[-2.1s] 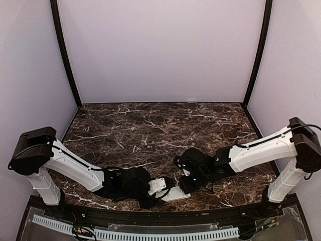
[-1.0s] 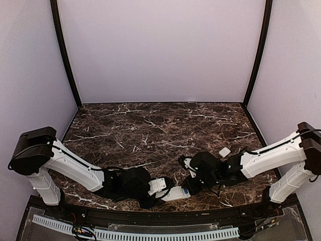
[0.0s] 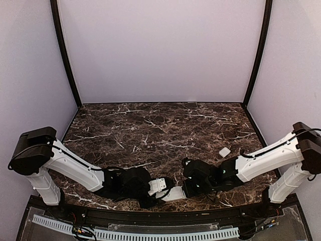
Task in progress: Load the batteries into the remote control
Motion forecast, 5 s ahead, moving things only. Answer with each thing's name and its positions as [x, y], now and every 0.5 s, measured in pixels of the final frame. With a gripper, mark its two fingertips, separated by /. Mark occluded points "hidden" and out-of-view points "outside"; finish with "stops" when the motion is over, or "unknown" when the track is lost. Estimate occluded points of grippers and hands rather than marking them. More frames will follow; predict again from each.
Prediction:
blue battery: [186, 191] hidden hidden hidden [185, 192] [185, 192] [185, 192] [185, 190] [186, 185] [185, 186] [185, 189]
robot's right gripper: [185, 189]/[186, 188] [185, 190]/[187, 189] [186, 193]/[188, 192] [191, 190]/[195, 189] [184, 185]/[188, 183] [182, 187]/[184, 186] [181, 188]/[182, 187] [181, 188]/[183, 187] [182, 177]/[184, 176] [182, 180]/[183, 179] [183, 183]/[184, 182]

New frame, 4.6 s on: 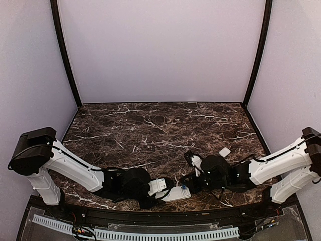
robot's right gripper: [180, 180]/[181, 179] [183, 183]/[184, 183] [183, 187]/[184, 186] [183, 189]/[184, 188] [187, 188]/[188, 188] [191, 190]/[192, 190] [190, 186]/[197, 184] [184, 186]/[188, 185] [183, 185]/[185, 185] [184, 185]/[186, 185] [185, 185]/[192, 183]

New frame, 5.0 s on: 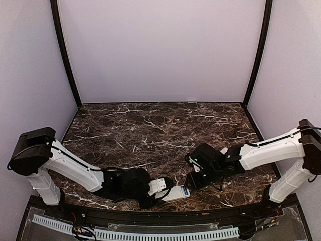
robot's left gripper: [160, 189]/[163, 201] [159, 190]/[163, 201] [158, 189]/[162, 201] [153, 173]/[161, 195] [94, 166]/[111, 158] [76, 180]/[88, 168] [83, 179]/[95, 171] [88, 176]/[92, 173] [92, 174]/[93, 173] [119, 132]/[119, 131] [139, 114]/[139, 115]
robot's right gripper: [185, 186]/[192, 184] [184, 187]/[187, 186] [185, 185]/[190, 184] [187, 174]/[193, 172] [188, 172]/[193, 171] [186, 174]/[192, 172] [187, 175]/[192, 174] [190, 173]/[195, 171] [191, 172]/[196, 171] [177, 155]/[182, 150] [150, 137]/[155, 129]

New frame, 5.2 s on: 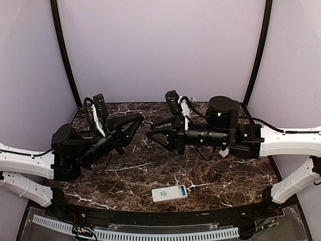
silver battery: [142, 122] [141, 121] [144, 123] [145, 123] [146, 124] [169, 149] [164, 167] [161, 171] [161, 168] [162, 158] [165, 156]
robot's left gripper: [142, 116]/[142, 116] [142, 117]/[142, 118] [143, 118]/[144, 119] [144, 118]/[144, 119] [139, 121]/[148, 131] [140, 132]/[148, 157] [157, 159]/[152, 172] [162, 165]/[159, 172] [163, 164]/[162, 165] [165, 157]/[165, 159] [170, 155]/[171, 156]
robot's right gripper: [147, 135]/[150, 128] [143, 128]/[146, 123] [142, 132]/[144, 127] [141, 130]/[142, 129] [145, 135]/[145, 133] [170, 156]/[171, 156] [166, 175]/[167, 174] [159, 179]/[160, 178] [160, 176]/[161, 175] [176, 150]/[179, 146] [168, 151]/[171, 146]

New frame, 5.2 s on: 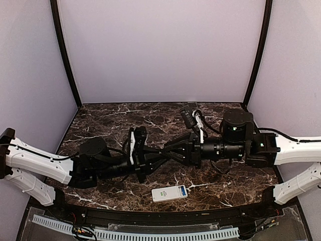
silver battery: [166, 155] hidden [165, 153] [181, 151] [202, 169] [203, 188] [202, 188] hidden hidden hidden hidden
robot's left gripper: [170, 154]/[171, 155] [170, 155]/[171, 156] [168, 153]/[170, 159] [162, 149]/[169, 165] [141, 144]/[152, 158] [139, 146]/[151, 160] [136, 146]/[148, 160] [134, 146]/[146, 161] [141, 164]/[149, 182] [151, 183]/[152, 204] [156, 188]/[156, 208]
robot's right gripper: [162, 152]/[164, 147] [156, 150]/[157, 149] [157, 151]/[157, 149] [173, 142]/[174, 141] [201, 176]/[202, 176] [200, 184]/[202, 184] [196, 185]/[202, 183] [196, 187]/[202, 186] [199, 191]/[202, 190] [200, 192]/[201, 192] [200, 196]/[201, 196]

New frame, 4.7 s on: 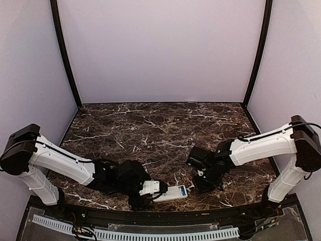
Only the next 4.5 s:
robot's left gripper: [154, 186]/[154, 208] [157, 189]/[158, 207] [156, 191]/[158, 203] stops
robot's right gripper: [200, 192]/[201, 192] [199, 196]/[201, 196] [193, 196]/[194, 196] [188, 199]/[189, 198] [186, 196]/[187, 196] [186, 197]/[188, 197] [186, 197]/[187, 197] [184, 194]/[186, 193] [184, 194]/[185, 194] [180, 189]/[185, 189]

